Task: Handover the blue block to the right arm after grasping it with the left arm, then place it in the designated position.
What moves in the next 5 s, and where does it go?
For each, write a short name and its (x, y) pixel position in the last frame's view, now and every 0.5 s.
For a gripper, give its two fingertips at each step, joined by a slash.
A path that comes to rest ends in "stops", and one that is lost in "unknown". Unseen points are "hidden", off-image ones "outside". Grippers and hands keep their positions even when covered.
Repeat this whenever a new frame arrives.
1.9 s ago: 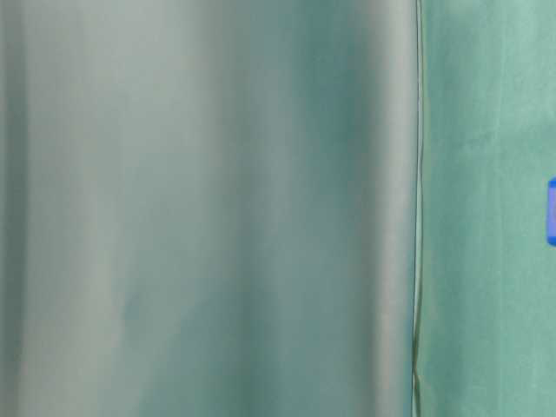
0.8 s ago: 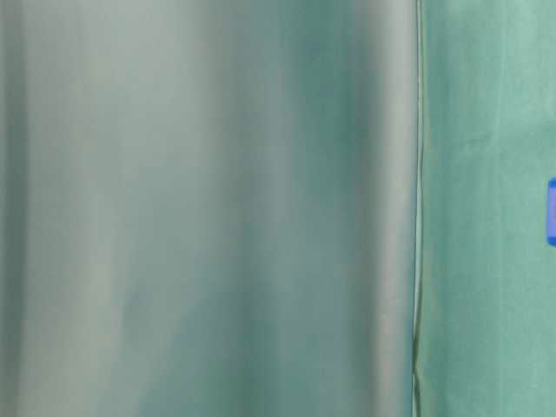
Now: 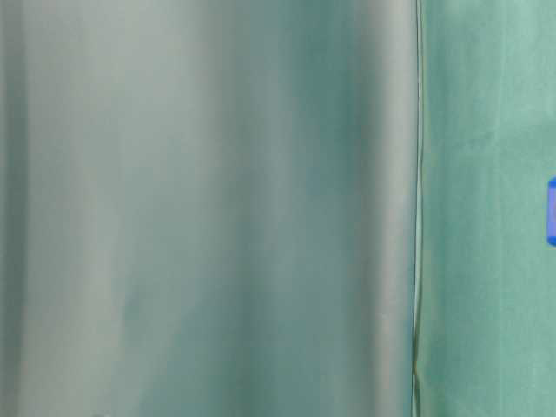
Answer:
left gripper: outside (73, 286)/(105, 272) (136, 262)/(150, 249) (200, 238)/(195, 226) (221, 242)/(216, 225) (225, 247)/(222, 228) (225, 247)/(222, 228) (277, 237)/(271, 220) (400, 223)/(388, 211) (554, 218)/(540, 211) (554, 229)/(547, 215)

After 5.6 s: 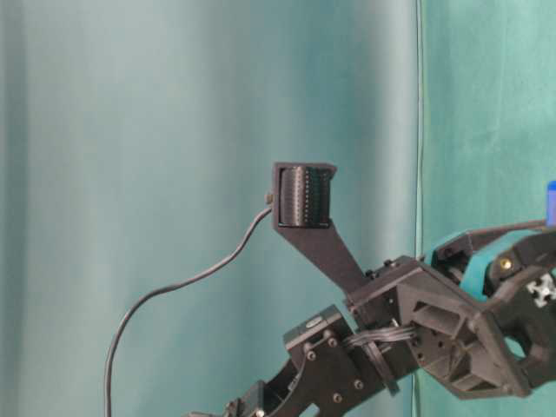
blue block: (553, 214) (553, 214) (487, 220) (330, 229) (225, 238) (173, 246) (152, 249) (152, 249) (140, 249) (107, 241) (97, 238)
left gripper: (554, 242)/(554, 221) (554, 236)/(554, 221) (510, 233)/(502, 223) (362, 236)/(352, 231) (251, 243)/(245, 244) (195, 251)/(193, 259) (173, 254)/(172, 265) (173, 254)/(172, 265) (161, 252)/(163, 263) (122, 239)/(140, 248) (110, 234)/(133, 244)

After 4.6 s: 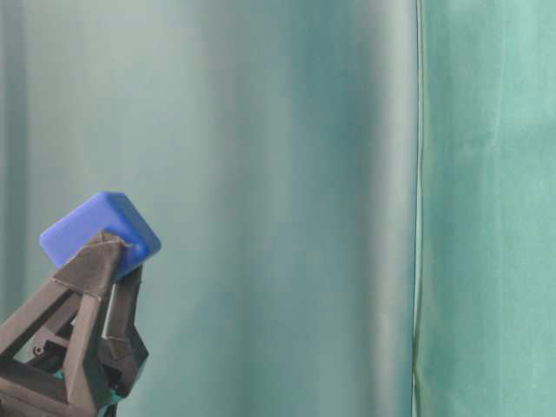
right gripper: outside outside outside outside outside outside outside outside outside (123, 59)/(5, 81) (132, 122)/(12, 145)

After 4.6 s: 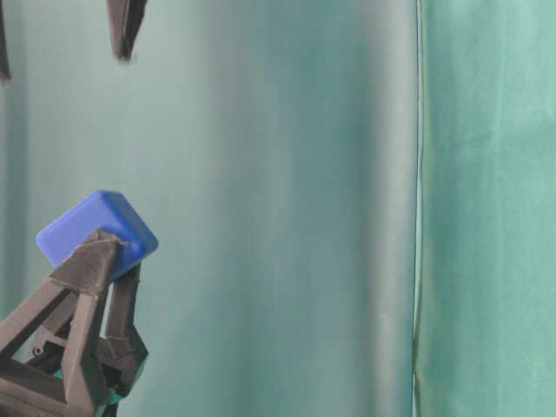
blue block: (96, 238) (95, 238) (93, 238) (93, 238) (98, 238) (100, 237) (102, 237) (100, 204) (94, 164) (96, 151) (111, 149)
left gripper: (109, 234)/(132, 243) (109, 235)/(131, 244) (108, 236)/(131, 245) (109, 236)/(131, 246) (113, 235)/(134, 245) (115, 237)/(137, 245) (114, 247)/(140, 249) (93, 296)/(127, 280) (78, 337)/(116, 309) (76, 344)/(115, 315) (76, 343)/(116, 315)
right gripper: (123, 59)/(5, 81) (134, 135)/(14, 158) (144, 211)/(23, 234) (153, 271)/(37, 294) (158, 270)/(55, 288) (160, 269)/(60, 288) (161, 268)/(62, 288) (158, 234)/(67, 256) (152, 194)/(66, 218) (153, 181)/(71, 206) (153, 179)/(91, 204)

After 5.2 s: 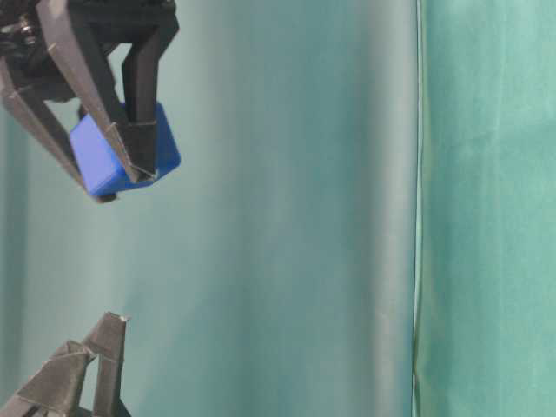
blue block: (124, 149) (103, 142) (103, 139) (103, 139) (106, 138) (122, 134) (158, 130) (235, 134) (245, 133) (332, 148) (453, 185)
right gripper: (143, 180)/(109, 201) (92, 185)/(106, 192) (92, 184)/(107, 190) (92, 184)/(108, 190) (96, 183)/(110, 189) (115, 179)/(128, 184) (159, 175)/(165, 179) (245, 177)/(236, 183) (256, 176)/(246, 181) (355, 190)/(333, 197) (492, 228)/(451, 233)

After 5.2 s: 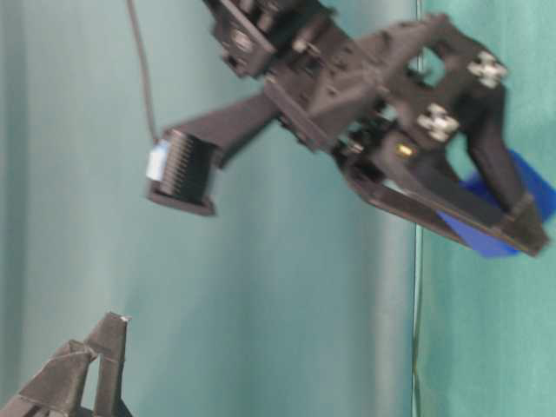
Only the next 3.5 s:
blue block: (498, 203) (547, 247) (549, 246) (550, 245) (552, 223) (554, 191) stops
right gripper: (542, 248)/(495, 250) (554, 291)/(554, 287) (554, 292)/(554, 288) (554, 292)/(554, 289) (554, 300)/(554, 292) (540, 303)/(518, 290) (428, 268)/(387, 264) (294, 235)/(272, 237)

